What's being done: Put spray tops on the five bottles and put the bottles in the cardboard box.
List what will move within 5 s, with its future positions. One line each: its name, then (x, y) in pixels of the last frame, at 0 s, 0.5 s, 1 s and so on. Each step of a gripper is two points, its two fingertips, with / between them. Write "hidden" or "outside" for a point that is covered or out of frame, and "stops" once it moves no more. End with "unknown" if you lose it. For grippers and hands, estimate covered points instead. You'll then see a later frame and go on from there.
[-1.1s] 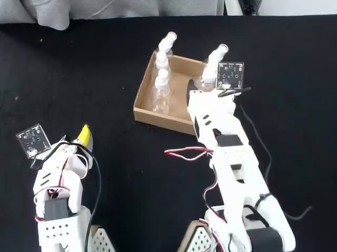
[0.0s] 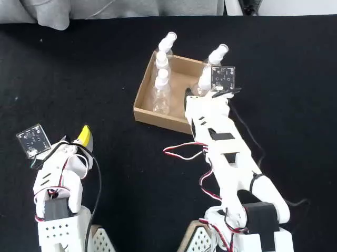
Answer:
clear spray bottle: (202, 93) (202, 95) (203, 99) (204, 101) (204, 103) stops
right gripper: (189, 88)/(212, 94) (189, 90)/(212, 96) (190, 92)/(213, 98) (190, 95)/(215, 100) (191, 98)/(217, 103) (192, 100)/(219, 105) (193, 109)/(221, 111) (195, 118)/(223, 119) (197, 126)/(226, 126) (199, 132)/(228, 132) (199, 134)/(228, 134)

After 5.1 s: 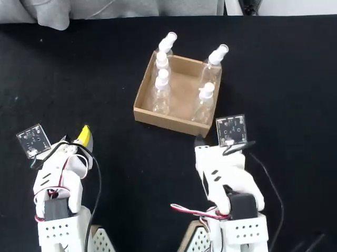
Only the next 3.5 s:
left gripper: (66, 135)/(86, 125) (66, 135)/(86, 125) (68, 135)/(88, 125) (70, 135)/(81, 129) (71, 136)/(76, 134) (73, 139)/(77, 137) (74, 147)/(78, 145) (76, 157)/(79, 155)
right gripper: (200, 135)/(229, 135) (203, 138)/(231, 140) (202, 147)/(227, 147) (203, 157)/(221, 156) (207, 163)/(218, 162) (213, 167)/(220, 167) (216, 169)/(221, 169) (216, 169)/(221, 169)

